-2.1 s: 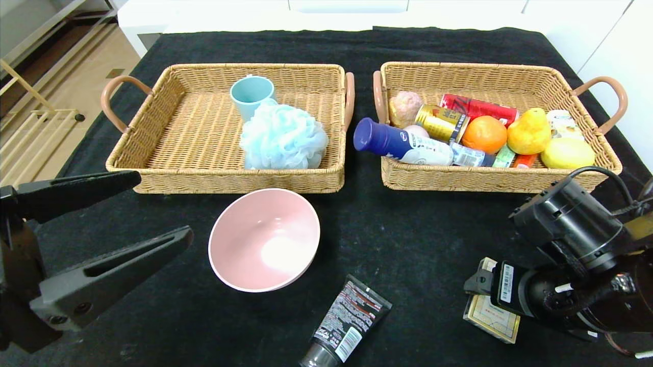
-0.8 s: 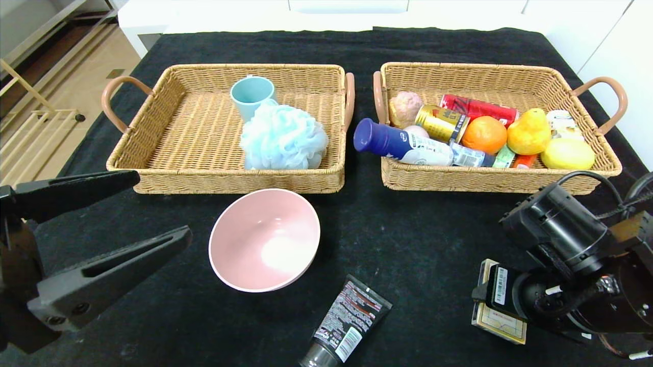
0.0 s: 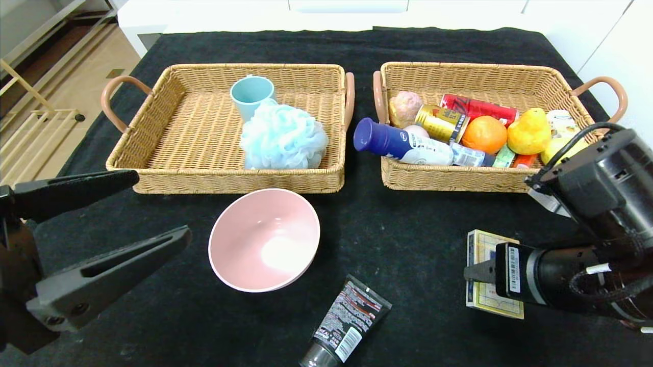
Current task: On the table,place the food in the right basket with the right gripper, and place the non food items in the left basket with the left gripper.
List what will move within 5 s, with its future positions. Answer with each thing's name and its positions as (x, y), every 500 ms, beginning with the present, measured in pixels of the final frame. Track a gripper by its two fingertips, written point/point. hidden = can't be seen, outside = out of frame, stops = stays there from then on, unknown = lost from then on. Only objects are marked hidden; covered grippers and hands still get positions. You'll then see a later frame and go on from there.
cream card box: (495, 274) (434, 239) (383, 230) (362, 229) (354, 234) stops
robot's left gripper: (135, 173)/(182, 230) (135, 173)/(183, 229) (132, 169)/(179, 226) (129, 168)/(176, 225) (129, 169)/(176, 226) (133, 171)/(180, 228) (132, 169)/(183, 220) (141, 176)/(195, 223) (145, 182)/(204, 225) (154, 182)/(218, 217) (174, 211)/(237, 232)
robot's right gripper: (471, 272)/(510, 282) (410, 239)/(449, 246) (360, 231)/(398, 236) (338, 227)/(375, 232) (329, 229)/(379, 235) (349, 233)/(409, 235) (379, 237)/(434, 212) (435, 280)/(471, 223) (476, 326)/(500, 254) (494, 319)/(519, 253) (501, 306)/(528, 245)

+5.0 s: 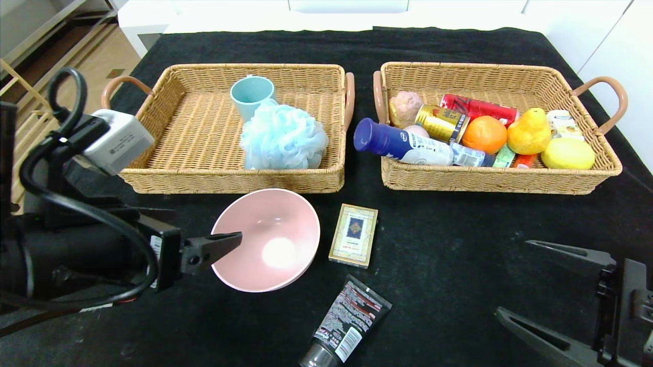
pink bowl: (264, 240) (264, 240) (264, 240) (266, 245) (268, 252) (267, 257) (250, 239) (219, 197) (188, 155) (176, 102) (171, 96)
robot's left gripper: (174, 211)/(237, 232) (204, 231)/(262, 242) (209, 242)/(264, 252) (225, 245)/(248, 250) (234, 248)/(239, 249) (234, 250)/(239, 251) (221, 241)/(226, 243) (183, 205)/(188, 205) (152, 158)/(158, 158) (143, 114)/(148, 113) (139, 107)/(144, 105)

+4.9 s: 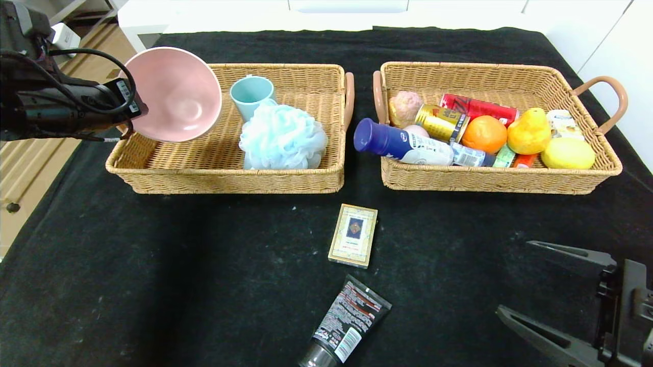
pink bowl: (169, 94) (182, 107) stops
robot's left gripper: (140, 108)/(144, 106) (141, 115)/(151, 111) (130, 119)/(163, 106) (142, 134)/(186, 120) (192, 155)/(244, 147) (251, 178)/(312, 182) (295, 207)/(356, 221) (313, 209)/(373, 223) (329, 218)/(388, 235) (331, 221)/(388, 239) (331, 224)/(387, 241)
robot's right gripper: (502, 305)/(530, 245) (501, 305)/(529, 246) (500, 307)/(527, 248) (502, 306)/(529, 247) (508, 305)/(535, 244) (511, 309)/(538, 244) (512, 312)/(538, 246) (519, 308)/(546, 240) (525, 309)/(551, 239) (524, 312)/(550, 241) (522, 314)/(547, 243)

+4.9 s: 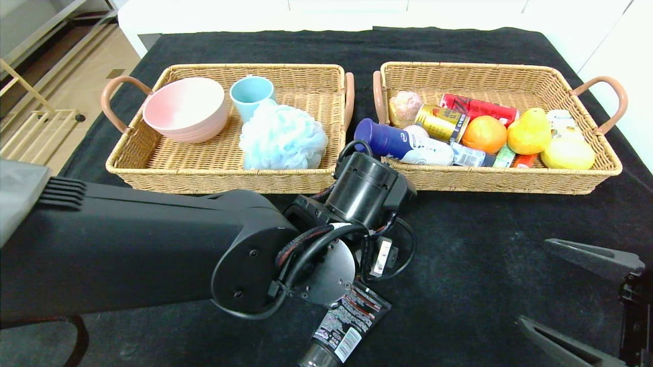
cream card box: hidden hidden hidden (348, 229) (333, 226) (280, 208) (222, 178) (186, 146) (199, 125) (212, 120) (224, 139)
robot's left gripper: (331, 224)/(387, 242) (339, 228)/(376, 239) (341, 228)/(374, 239) (338, 225)/(371, 235) (319, 219)/(356, 230) (269, 225)/(306, 236) (189, 190)/(227, 193) (164, 146)/(201, 143) (182, 129)/(216, 127) (194, 120)/(227, 118) (195, 124)/(232, 122)
robot's right gripper: (522, 313)/(548, 243) (520, 315)/(546, 245) (519, 321)/(543, 248) (516, 319)/(541, 247) stops

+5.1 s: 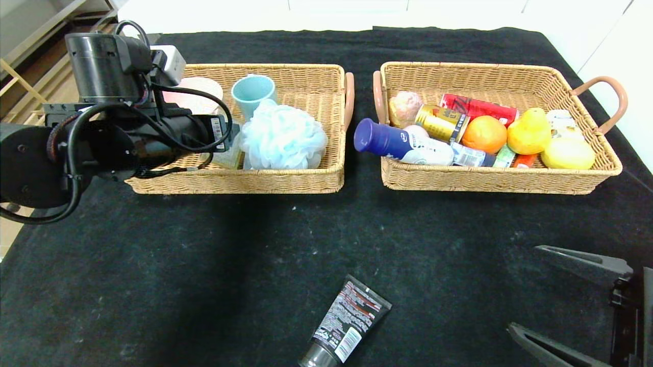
robot's left gripper: (193, 125)/(234, 123) (186, 130)/(237, 130) (198, 144)/(256, 155) (240, 180)/(300, 208) (282, 231)/(344, 272) (310, 272)/(371, 323) (316, 290)/(374, 347) (320, 298)/(377, 357) (320, 305)/(375, 362) (321, 308)/(375, 364) (324, 313)/(373, 362)
robot's right gripper: (513, 320)/(538, 250) (514, 321)/(539, 250) (515, 321)/(540, 249) (516, 320)/(541, 248) (518, 319)/(543, 247) (523, 317)/(548, 244) (534, 320)/(559, 242) (534, 325)/(558, 244) (531, 336)/(554, 251) (525, 339)/(547, 256) (517, 339)/(540, 258)

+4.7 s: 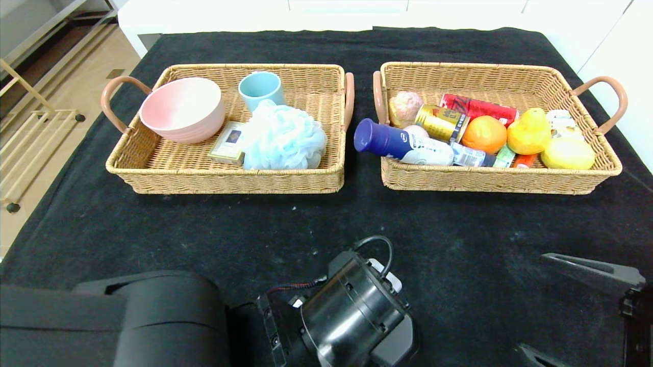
black cosmetic tube: hidden hidden hidden hidden hidden hidden hidden (182, 148) (175, 106) (204, 106) (225, 140)
robot's left gripper: (321, 309)/(375, 364) (330, 318)/(365, 354) (335, 326)/(358, 349) (333, 323)/(356, 345) (329, 304)/(352, 324) (293, 262)/(319, 277) (211, 206)/(239, 213) (170, 152)/(198, 155) (169, 115)/(195, 117) (196, 108)/(219, 109) (189, 106)/(232, 109)
robot's right gripper: (522, 340)/(545, 257) (515, 339)/(539, 259) (512, 340)/(535, 261) (513, 340)/(536, 261) (523, 342)/(546, 258) (519, 346)/(541, 262) (512, 349)/(534, 267) (515, 347)/(537, 265) (522, 345)/(544, 261) (524, 342)/(546, 258) (524, 340)/(547, 258)

